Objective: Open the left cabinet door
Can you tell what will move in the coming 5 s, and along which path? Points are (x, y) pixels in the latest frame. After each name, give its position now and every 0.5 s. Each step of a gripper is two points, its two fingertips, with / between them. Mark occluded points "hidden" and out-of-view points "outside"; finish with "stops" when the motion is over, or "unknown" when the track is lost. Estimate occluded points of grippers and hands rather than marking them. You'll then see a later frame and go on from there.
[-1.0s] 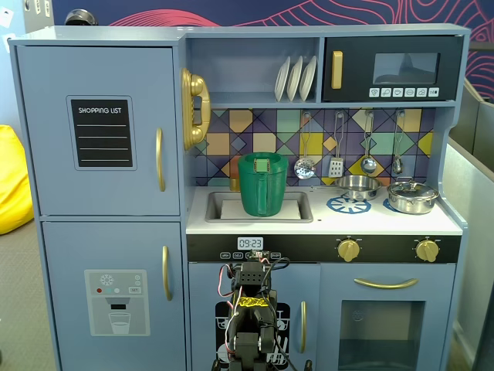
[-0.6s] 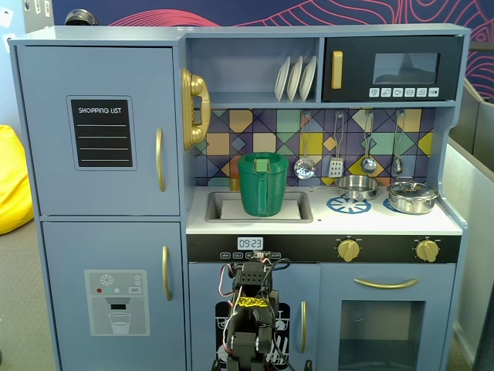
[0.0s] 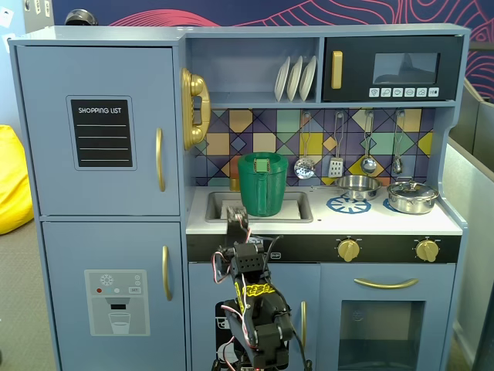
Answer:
blue cabinet door with shopping list and gold handle: (103, 132) (103, 132) (103, 132) (103, 132) (101, 134) (95, 139) (92, 140) (92, 141) (78, 145) (56, 150) (56, 150)
gripper: (234, 272)/(233, 272) (189, 194)/(180, 196) (178, 178)/(165, 182) (166, 165)/(153, 170) (132, 164)/(121, 171) (122, 165)/(113, 174) (159, 154)/(149, 163) (193, 158)/(184, 163) (152, 162)/(144, 168) (131, 168)/(124, 173) (253, 246)/(245, 247)

